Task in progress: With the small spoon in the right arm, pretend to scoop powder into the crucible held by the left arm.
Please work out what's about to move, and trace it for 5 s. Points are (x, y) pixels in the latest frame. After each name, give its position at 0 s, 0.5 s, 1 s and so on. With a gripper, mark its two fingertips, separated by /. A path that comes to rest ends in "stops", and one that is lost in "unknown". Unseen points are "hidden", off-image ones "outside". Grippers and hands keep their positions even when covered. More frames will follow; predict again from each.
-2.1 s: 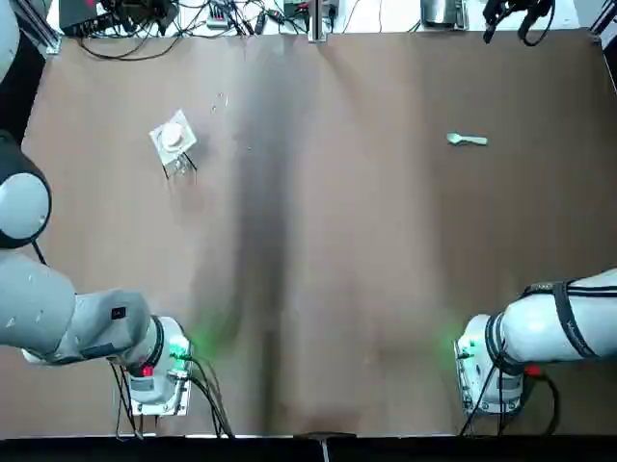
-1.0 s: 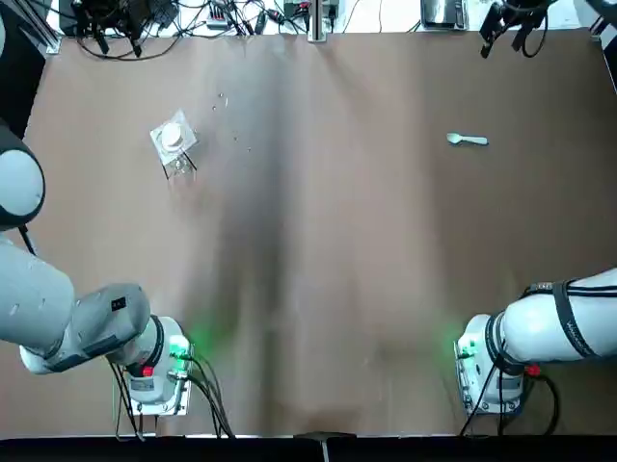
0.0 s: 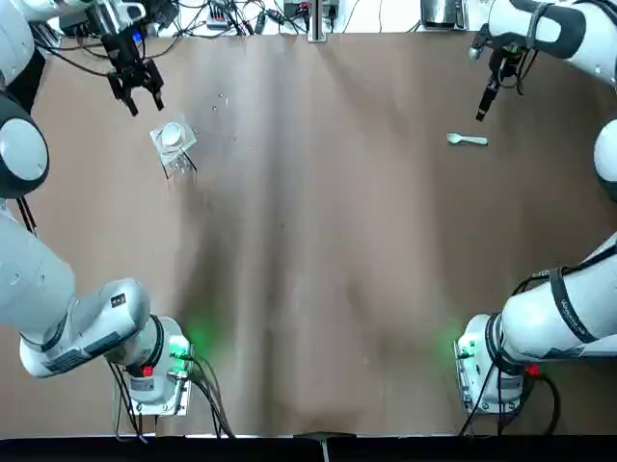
small white crucible: (172, 134) (172, 134) (172, 134) (172, 134) (172, 134) (172, 134) (172, 134) (172, 134) (173, 132) (178, 127) (195, 121)
left gripper: (135, 115)/(161, 108) (149, 131)/(173, 123) (155, 138)/(176, 131) (157, 139)/(172, 134) (159, 140)/(171, 135) (160, 140)/(169, 136) (161, 140)/(169, 137) (161, 140)/(168, 137) (163, 138)/(169, 135) (168, 132)/(174, 129) (185, 127)/(190, 123)
right gripper: (479, 120)/(482, 110) (476, 136)/(480, 126) (476, 142)/(480, 132) (475, 139)/(480, 130) (476, 140)/(481, 132) (475, 144)/(480, 136) (476, 145)/(480, 138) (476, 144)/(479, 138) (475, 143)/(478, 138) (475, 147)/(477, 141) (466, 150)/(468, 144)

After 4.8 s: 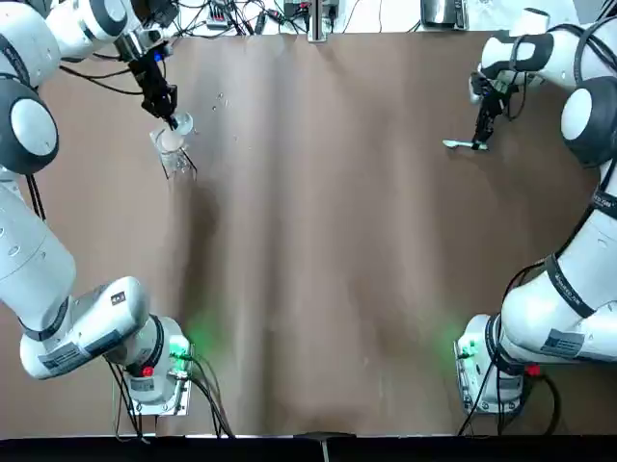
small white crucible: (181, 123) (216, 117) (250, 110) (268, 106) (273, 104) (273, 103) (281, 100) (296, 105) (311, 111) (324, 116) (324, 116)
small pale green spoon: (465, 144) (444, 145) (421, 148) (386, 162) (361, 168) (364, 151) (364, 116) (356, 113) (346, 115) (337, 120) (331, 132)
left gripper: (172, 129)/(176, 126) (206, 123)/(211, 119) (240, 117)/(245, 113) (260, 115)/(264, 111) (265, 114)/(269, 110) (265, 113)/(269, 109) (274, 110)/(277, 106) (288, 115)/(292, 111) (303, 121)/(308, 117) (316, 126)/(320, 122) (316, 126)/(320, 122)
right gripper: (474, 149)/(476, 143) (454, 151)/(456, 145) (430, 154)/(432, 149) (393, 167)/(395, 162) (365, 173)/(368, 169) (367, 157)/(369, 153) (368, 125)/(371, 120) (359, 122)/(362, 117) (348, 123)/(352, 119) (339, 128)/(343, 123) (334, 141)/(338, 136)

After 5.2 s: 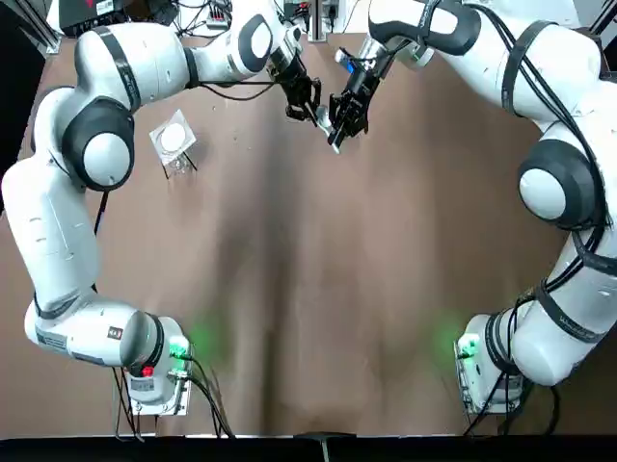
small white crucible: (324, 116) (324, 116) (293, 101) (261, 85) (201, 101) (177, 123) (169, 134) stops
small pale green spoon: (328, 136) (340, 119) (387, 114) (435, 111) (465, 127) (471, 132) (471, 138) stops
left gripper: (315, 126)/(320, 122) (316, 125)/(320, 121) (285, 110)/(289, 106) (251, 93)/(256, 90) (192, 108)/(197, 104) (168, 131)/(173, 127) (159, 141)/(164, 137) (159, 143)/(165, 138) (156, 117)/(171, 113) (153, 91)/(176, 89) (151, 75)/(179, 74)
right gripper: (330, 144)/(334, 141) (343, 126)/(347, 122) (391, 122)/(395, 116) (442, 118)/(445, 112) (475, 133)/(477, 127) (481, 137)/(483, 131) (482, 143)/(484, 137) (483, 145)/(485, 136) (476, 120)/(478, 110) (469, 96)/(471, 84) (468, 70)/(470, 57)

